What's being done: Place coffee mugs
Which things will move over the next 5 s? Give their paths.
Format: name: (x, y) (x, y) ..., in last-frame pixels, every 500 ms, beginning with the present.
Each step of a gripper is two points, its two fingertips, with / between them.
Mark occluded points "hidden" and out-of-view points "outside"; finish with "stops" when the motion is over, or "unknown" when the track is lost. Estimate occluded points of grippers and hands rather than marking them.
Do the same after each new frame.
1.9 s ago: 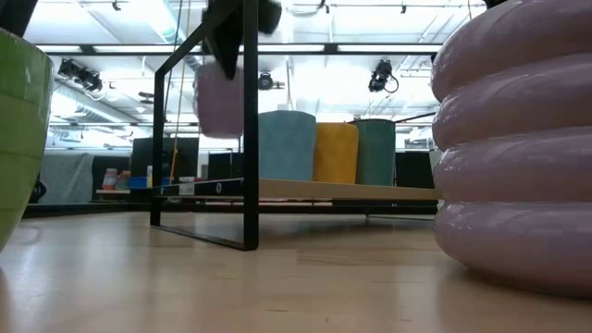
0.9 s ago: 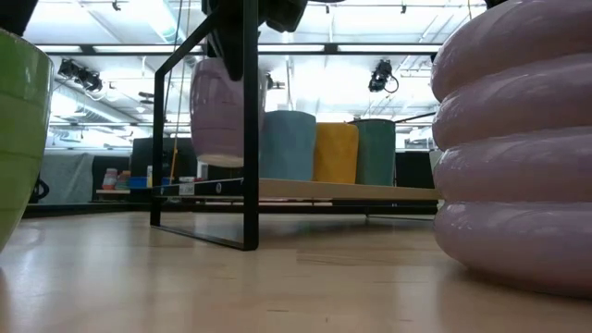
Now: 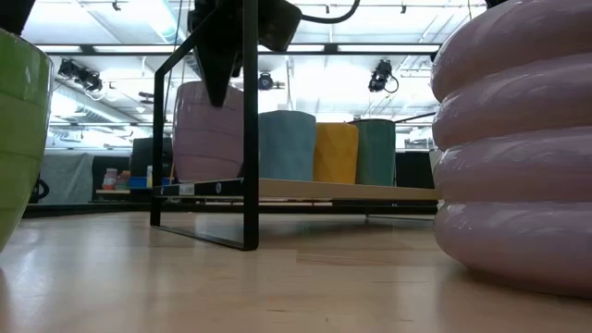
robot's left gripper: (215, 110)/(215, 108) (221, 117)/(223, 112) (234, 87)/(238, 77) (210, 66)/(213, 63) (177, 100)/(178, 98) (139, 145)/(135, 143) (161, 152)/(156, 150) (175, 147)/(171, 145) (175, 138)/(172, 135) (187, 106)/(184, 102) (197, 91)/(192, 86)
robot's right gripper: (441, 46)/(434, 53) (441, 46)/(434, 53) (441, 46)/(434, 53) (442, 48)/(435, 55) (440, 52)/(433, 57) (432, 58)/(427, 62) (433, 57)/(428, 62) (433, 56)/(428, 60) (433, 56)/(428, 61) (421, 51)/(417, 56) (417, 43)/(414, 50)

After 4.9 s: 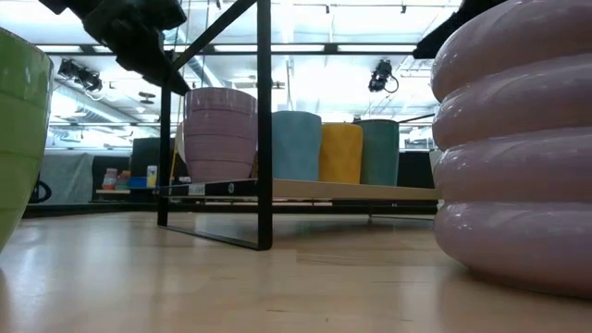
robot's left gripper: (193, 96)/(188, 91) (206, 84)/(199, 80) (187, 61)/(181, 55) (180, 32)/(173, 23) (174, 28)/(166, 19) (175, 29)/(166, 19) (174, 31)/(166, 20) (174, 38)/(166, 28) (173, 48)/(165, 39) stops
robot's right gripper: (419, 45)/(416, 51) (409, 25)/(407, 33) (404, 21)/(404, 31) (399, 29)/(400, 38) (412, 37)/(413, 45) (453, 50)/(452, 65) (538, 53)/(543, 66) outside outside outside outside

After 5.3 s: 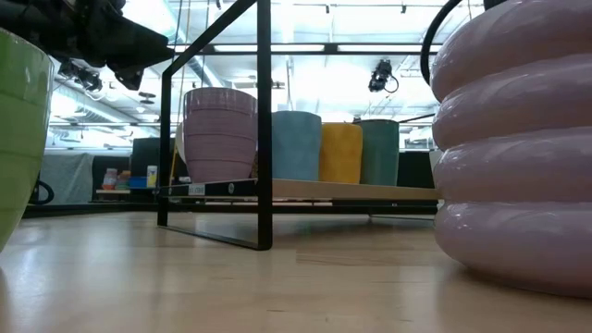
speckled green and brown mug: hidden hidden (481, 89) (465, 101) (447, 128) (440, 143) (437, 149) (432, 150) stops
robot's left gripper: (174, 52)/(167, 42) (173, 57)/(166, 47) (173, 58)/(166, 48) (173, 58)/(166, 48) (172, 60)/(166, 50) (171, 66)/(164, 57) (170, 67)/(163, 57) (176, 54)/(167, 40) (177, 50)/(168, 35) stops
robot's right gripper: outside outside (574, 101)/(573, 103) (527, 88)/(527, 90) (498, 123)/(499, 124) (486, 145)/(488, 146) (482, 150)/(486, 151) (460, 127)/(467, 132) (464, 122)/(472, 129) (465, 103)/(475, 116) (509, 65)/(519, 86)

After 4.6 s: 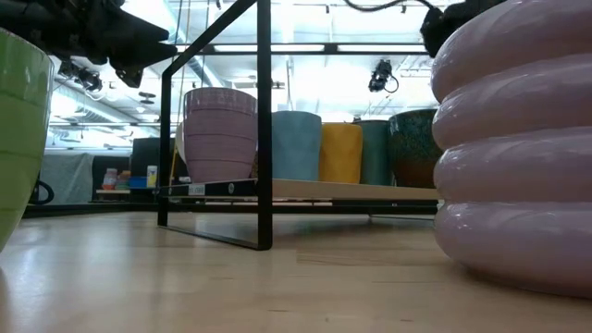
robot's left gripper: (177, 50)/(168, 35) (177, 50)/(168, 35) (177, 50)/(168, 35) (178, 34)/(169, 19) (179, 15)/outside (178, 9)/outside (178, 5)/outside (178, 5)/outside (178, 5)/outside (178, 13)/outside (178, 14)/outside
robot's right gripper: (466, 96)/(476, 110) (522, 57)/(532, 81) outside outside outside outside outside outside outside outside (579, 72)/(577, 78)

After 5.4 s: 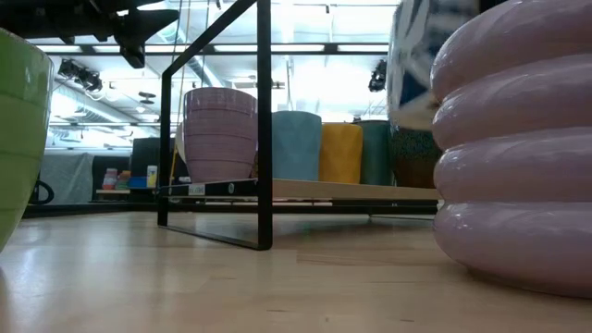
blue and white floral mug: (440, 61) (396, 104) (404, 126) (397, 137) (389, 144) stops
robot's right gripper: (501, 46)/(502, 51) (433, 97)/(437, 99) (438, 115)/(442, 117) (441, 131)/(446, 132) (414, 132)/(421, 134) (412, 118)/(425, 126) (466, 66)/(485, 85) outside/(579, 5) outside outside outside

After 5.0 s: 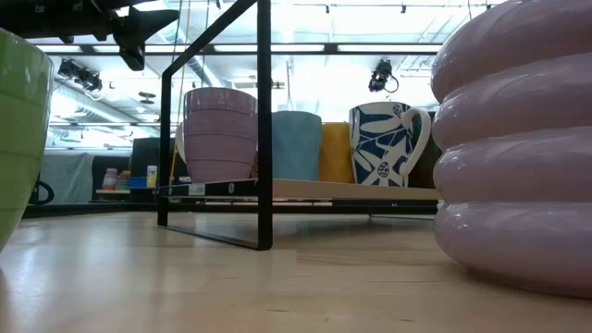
pink bubble mug: (555, 145) (556, 146) (528, 147) (490, 152) (468, 156) (453, 157) (433, 146) (405, 126) (368, 113) (353, 121) (352, 133)
robot's right gripper: outside outside outside (579, 150)/(575, 158) (574, 179)/(573, 181) (559, 179)/(558, 181) (503, 150)/(503, 151) (468, 112)/(469, 113) (405, 79)/(407, 81) (374, 121)/(376, 123) (375, 136)/(377, 137)

